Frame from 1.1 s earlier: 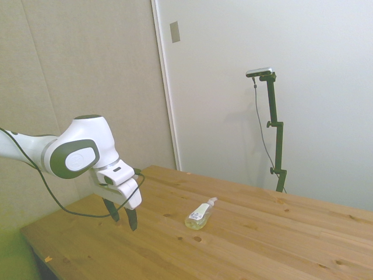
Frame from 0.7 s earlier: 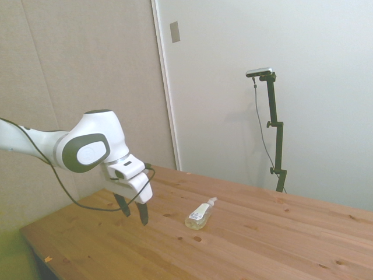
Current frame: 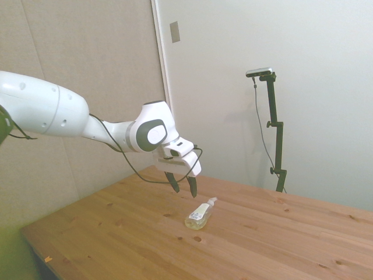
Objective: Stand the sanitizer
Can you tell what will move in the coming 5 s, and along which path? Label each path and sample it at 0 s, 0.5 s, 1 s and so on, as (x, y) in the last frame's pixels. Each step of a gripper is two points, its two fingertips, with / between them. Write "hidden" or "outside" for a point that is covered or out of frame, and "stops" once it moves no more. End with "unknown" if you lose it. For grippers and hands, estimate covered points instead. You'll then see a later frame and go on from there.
clear sanitizer pump bottle: (200, 215) (200, 215) (200, 215) (200, 215) (199, 215) (197, 214) (195, 210) (197, 200) (198, 195) (199, 193) (206, 192)
gripper: (194, 195)/(179, 190) (216, 199)/(201, 195) (222, 203)/(208, 198) (223, 205)/(209, 199) (219, 204)/(210, 200) (220, 205)/(213, 201) (215, 195)/(215, 195) (216, 181)/(216, 181) (206, 173)/(206, 173) (202, 173)/(202, 173) (208, 166)/(208, 165)

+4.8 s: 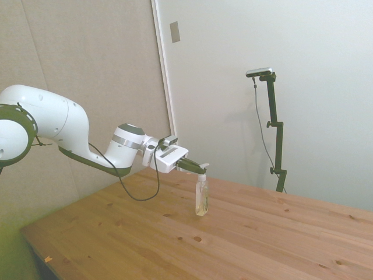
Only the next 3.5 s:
clear sanitizer pump bottle: (202, 192) (212, 190) (216, 195) stops
gripper: (203, 170)/(203, 170) (212, 169)/(212, 168) (215, 174)/(215, 174) (216, 174)/(216, 174) (216, 177)/(218, 173) (214, 180)/(218, 172) (199, 183)/(200, 172) (185, 198)/(181, 189)

